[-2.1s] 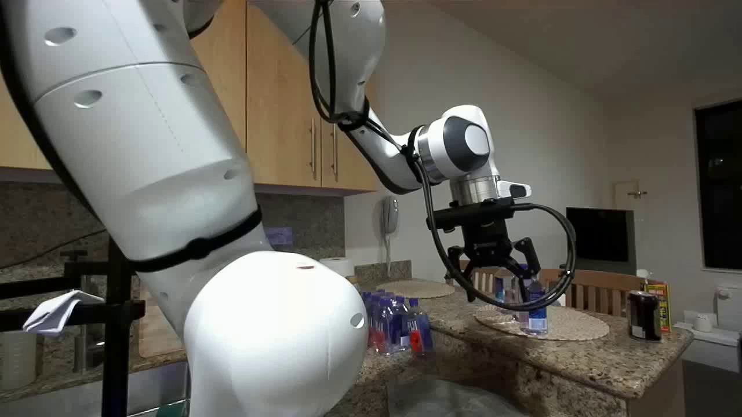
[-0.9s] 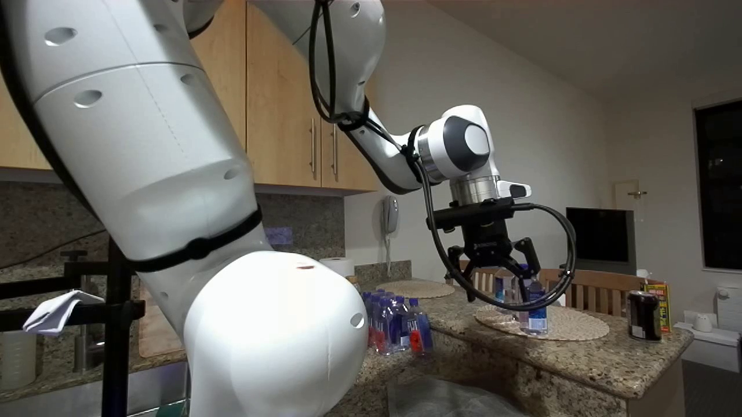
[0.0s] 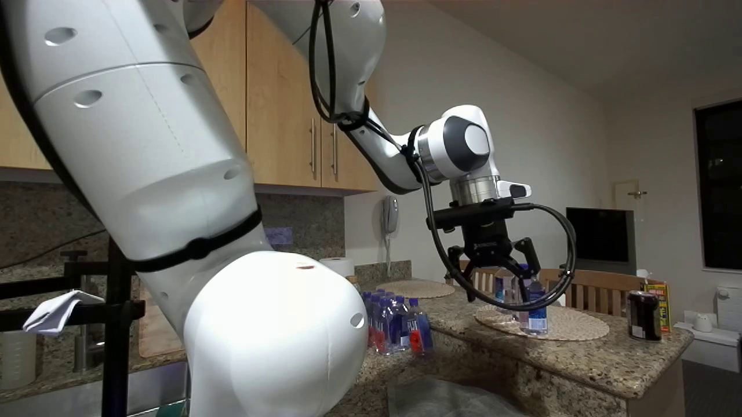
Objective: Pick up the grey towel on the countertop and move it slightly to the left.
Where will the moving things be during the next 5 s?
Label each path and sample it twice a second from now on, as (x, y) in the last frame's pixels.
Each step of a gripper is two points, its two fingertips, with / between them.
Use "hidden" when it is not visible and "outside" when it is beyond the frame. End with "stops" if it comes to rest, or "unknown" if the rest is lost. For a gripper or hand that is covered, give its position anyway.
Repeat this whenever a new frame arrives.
gripper: (524, 301)/(475, 301) (524, 301)/(475, 301) (524, 301)/(475, 301) (524, 301)/(475, 301) (524, 301)/(475, 301) (519, 305)/(472, 302) (518, 337)/(474, 328) (515, 352)/(471, 341) (529, 368)/(483, 354) outside/(500, 396) outside

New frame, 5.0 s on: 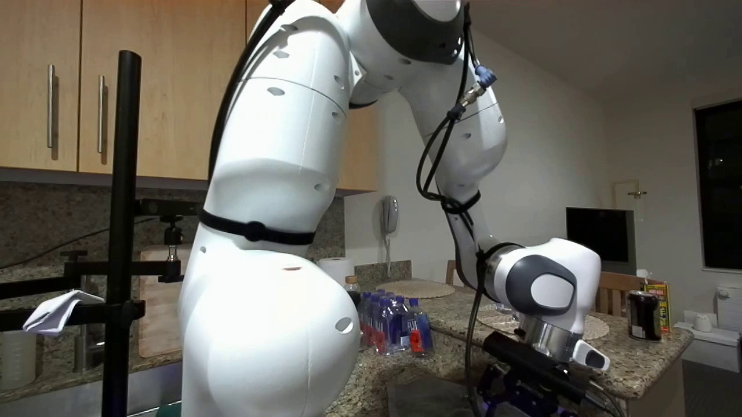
grey towel: (452, 404) (452, 404) (452, 404) (452, 404) (452, 404) (453, 403) (451, 398) (418, 386) (398, 381) (387, 380) (385, 381)
gripper: outside outside outside/(470, 410) outside/(469, 412) outside outside (450, 393)/(446, 388) (410, 360)/(407, 356) (376, 345)/(373, 342) (375, 360)/(372, 358) (385, 380)/(380, 376)

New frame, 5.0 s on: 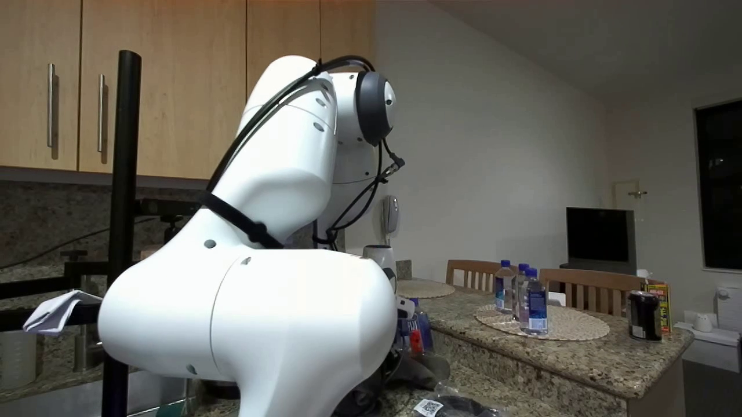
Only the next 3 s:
gripper: (385, 380)/(380, 376) (393, 377)/(379, 370) (386, 355)/(367, 350) (379, 332)/(361, 327) (380, 323)/(363, 319) (386, 319)/(367, 316) (392, 317)/(371, 313)

